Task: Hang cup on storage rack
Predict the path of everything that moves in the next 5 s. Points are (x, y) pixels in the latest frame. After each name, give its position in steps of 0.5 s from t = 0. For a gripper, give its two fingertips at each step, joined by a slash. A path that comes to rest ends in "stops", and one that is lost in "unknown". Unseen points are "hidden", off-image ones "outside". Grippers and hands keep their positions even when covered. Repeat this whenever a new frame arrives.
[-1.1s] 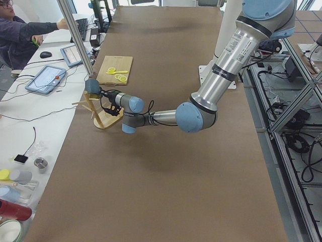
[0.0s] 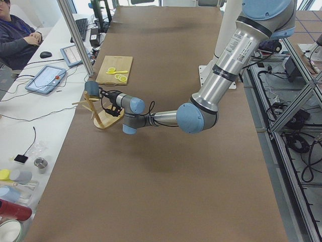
robot's left gripper: (102, 93)/(101, 92) (106, 93)/(99, 90) (110, 90)/(99, 85) (115, 86)/(105, 80) (124, 80)/(114, 72) (131, 84)/(128, 71) (128, 96)/(135, 83) (118, 110)/(130, 104) (101, 133)/(115, 131) (97, 160)/(114, 156) (122, 161)/(130, 145)

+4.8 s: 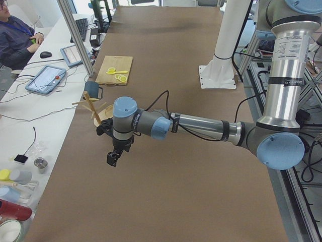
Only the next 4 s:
robot's left gripper: (113, 165)/(126, 152) (134, 165)/(136, 146) (136, 173)/(137, 155) (140, 178)/(140, 159) (143, 178)/(143, 159) stops
robot's right gripper: outside outside outside outside outside stops

